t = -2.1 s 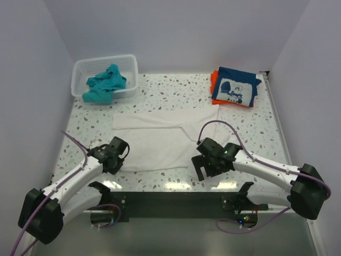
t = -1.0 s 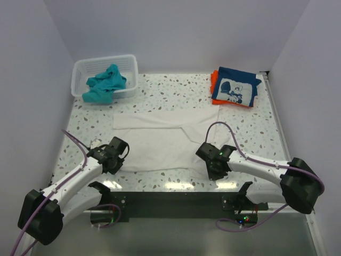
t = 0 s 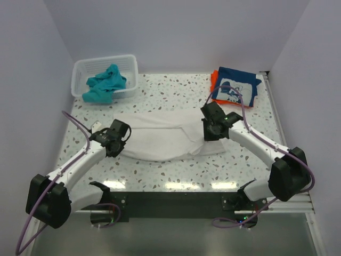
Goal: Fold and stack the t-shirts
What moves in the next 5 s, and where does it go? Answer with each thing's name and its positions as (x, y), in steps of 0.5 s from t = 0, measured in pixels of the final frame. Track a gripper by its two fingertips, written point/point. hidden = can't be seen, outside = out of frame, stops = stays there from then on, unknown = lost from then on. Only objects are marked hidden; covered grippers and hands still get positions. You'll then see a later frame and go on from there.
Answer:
robot's left gripper: (118, 149)/(118, 149) (115, 142)/(115, 142) (117, 135)/(117, 135) (116, 133)/(119, 130) (112, 125)/(124, 112) (118, 137)/(131, 125) (120, 125)/(132, 114) (116, 119)/(129, 108) (114, 117)/(128, 106) (120, 115)/(135, 106) (128, 125)/(143, 118)
robot's right gripper: (207, 139)/(207, 139) (207, 128)/(207, 128) (206, 123)/(206, 123) (206, 120)/(206, 120) (197, 115)/(214, 117) (195, 128)/(211, 130) (197, 126)/(213, 128) (197, 126)/(213, 128) (189, 126)/(206, 125) (192, 124)/(209, 123) (199, 132)/(215, 134)

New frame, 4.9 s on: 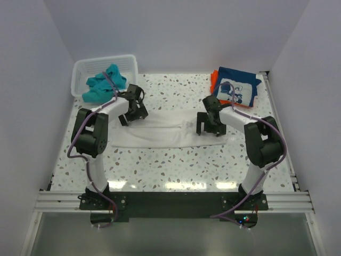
white t-shirt: (169, 130) (160, 131) (161, 135) (168, 140) (168, 140) (167, 140) (168, 136) (171, 131) stops
robot's left gripper: (129, 124)/(144, 118) (121, 142)/(137, 135) (134, 160)/(149, 149) (149, 172)/(165, 162) (139, 168)/(155, 157) (155, 162)/(173, 161) (162, 164)/(179, 164) (167, 156)/(184, 157) (142, 171)/(159, 169) (146, 174)/(154, 172) (151, 173)/(152, 172)
robot's right gripper: (199, 134)/(216, 135) (188, 117)/(203, 115) (179, 102)/(193, 100) (176, 99)/(190, 96) (175, 97)/(189, 94) (172, 128)/(188, 126) (168, 122)/(183, 121) (169, 113)/(184, 112) (179, 134)/(195, 130) (182, 168)/(197, 162) (182, 171)/(190, 168)

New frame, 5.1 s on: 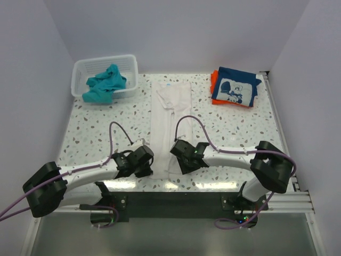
white t-shirt: (171, 130) (171, 130) (172, 132) (173, 132) (173, 123) (173, 119) (174, 117) stops
robot's left gripper: (152, 173)/(152, 172) (152, 172)/(152, 172) (154, 174)/(154, 174) (153, 174)/(153, 174) (154, 149)/(154, 149) (156, 128)/(156, 128) (158, 119)/(158, 119) (159, 117)/(159, 117) (151, 118)/(166, 112) (139, 126)/(154, 118) (123, 148)/(139, 139)
robot's right gripper: (184, 171)/(190, 169) (192, 169)/(192, 169) (196, 174)/(196, 174) (193, 172)/(193, 172) (190, 150)/(190, 150) (190, 132)/(190, 132) (190, 123)/(190, 123) (191, 119)/(191, 119) (183, 114)/(198, 116) (176, 124)/(192, 122) (157, 134)/(171, 129)

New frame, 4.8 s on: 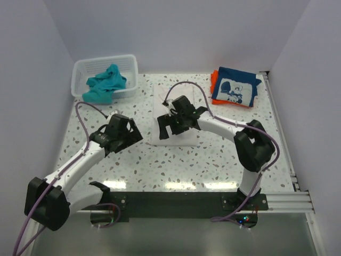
white t-shirt: (174, 116) (174, 116) (174, 116) (174, 116) (174, 116) (174, 116) (174, 116) (173, 120) (173, 130) (174, 146) (174, 138)
robot's left gripper: (126, 146)/(141, 137) (123, 150)/(139, 141) (125, 152)/(141, 144) (139, 146)/(153, 139) (152, 144)/(156, 142) (154, 144)/(154, 144) (154, 144)/(154, 144) (153, 146)/(153, 146) (147, 160)/(147, 160) (147, 176)/(147, 176) (148, 158)/(148, 158)
robot's right gripper: (161, 137)/(174, 132) (154, 121)/(167, 117) (163, 103)/(176, 102) (185, 119)/(201, 120) (194, 129)/(210, 133) (191, 136)/(204, 143) (191, 141)/(197, 144) (194, 148)/(194, 148) (197, 161)/(197, 161) (199, 178)/(199, 178) (199, 159)/(199, 159)

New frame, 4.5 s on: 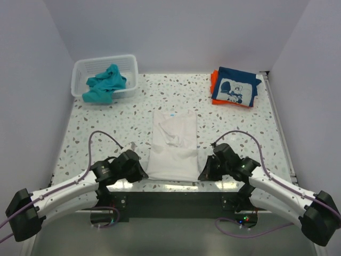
white t-shirt: (174, 147) (174, 137) (174, 130) (174, 127) (174, 124) (174, 122) (175, 121) (175, 121) (175, 121) (177, 122) (179, 123)
robot's left gripper: (147, 176)/(147, 176) (148, 154)/(148, 154) (144, 130)/(144, 130) (145, 115)/(145, 115) (149, 104)/(149, 104) (153, 103)/(153, 103) (155, 104)/(158, 103) (148, 104)/(163, 98) (160, 125)/(174, 120) (158, 132)/(172, 127) (151, 128)/(166, 123)
robot's right gripper: (199, 178)/(199, 178) (200, 156)/(200, 156) (201, 136)/(201, 136) (200, 123)/(200, 123) (201, 114)/(201, 114) (199, 110)/(199, 110) (200, 107)/(201, 108) (193, 102)/(205, 108) (173, 123)/(183, 128) (179, 131)/(190, 136) (190, 128)/(204, 130)

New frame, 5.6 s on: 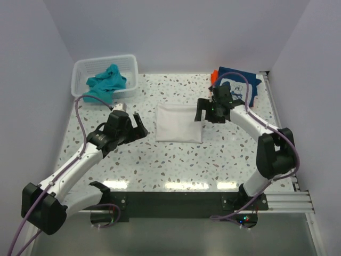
white t-shirt: (179, 123) (179, 123) (177, 122) (181, 114) (196, 99) (213, 89) (221, 83) (227, 78) (231, 80) (233, 83) (234, 84)
robot's left gripper: (131, 137)/(147, 131) (128, 146)/(145, 139) (128, 146)/(144, 140) (125, 146)/(142, 140) (123, 147)/(140, 140) (124, 146)/(141, 139) (125, 145)/(141, 138) stops
robot's right gripper: (196, 119)/(211, 121) (193, 125)/(204, 126) (189, 123)/(193, 122) (194, 113)/(195, 113) (207, 91)/(208, 91) (225, 81)/(226, 81) (229, 67)/(230, 67) (239, 67)/(240, 67) (244, 76)/(245, 76) (248, 82)/(249, 82) (251, 83)/(251, 83)

